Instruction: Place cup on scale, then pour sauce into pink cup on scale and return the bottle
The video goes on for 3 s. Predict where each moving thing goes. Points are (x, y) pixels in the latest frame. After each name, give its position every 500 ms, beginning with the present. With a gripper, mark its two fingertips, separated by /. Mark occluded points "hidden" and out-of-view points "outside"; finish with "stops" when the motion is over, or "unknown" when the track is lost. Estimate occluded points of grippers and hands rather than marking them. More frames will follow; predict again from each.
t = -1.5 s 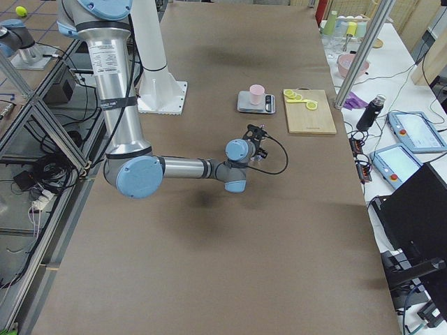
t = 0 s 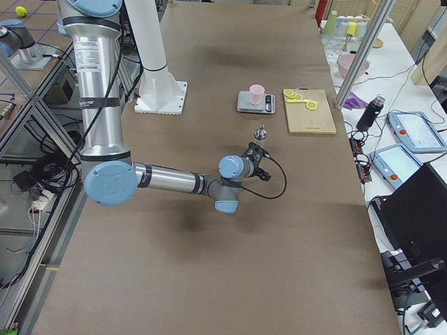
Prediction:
robot's right gripper: (252, 163)/(267, 174) (262, 184)/(274, 200) (272, 214)/(277, 236) (274, 229)/(273, 253) (268, 230)/(266, 255) (250, 224)/(248, 248) (257, 216)/(258, 241)

